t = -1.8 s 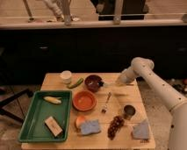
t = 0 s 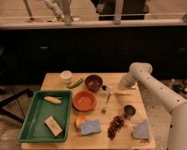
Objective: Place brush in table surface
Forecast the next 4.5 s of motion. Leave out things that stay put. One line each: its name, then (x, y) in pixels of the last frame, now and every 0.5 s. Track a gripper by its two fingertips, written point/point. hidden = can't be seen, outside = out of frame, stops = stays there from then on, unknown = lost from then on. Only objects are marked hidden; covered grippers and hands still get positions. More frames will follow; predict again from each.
wooden brush with black bristles: (117, 89) (117, 89) (117, 88) (117, 88) (117, 88) (118, 88) (120, 88) (120, 88) stops
robot's right gripper: (118, 89)/(118, 88) (119, 90)/(118, 88) (119, 89)/(119, 88) (119, 89)/(119, 88) (118, 89)/(118, 88) (119, 89)/(119, 88) (121, 89)/(121, 88) (121, 93)/(121, 85) (121, 96)/(120, 81) (121, 96)/(120, 81)

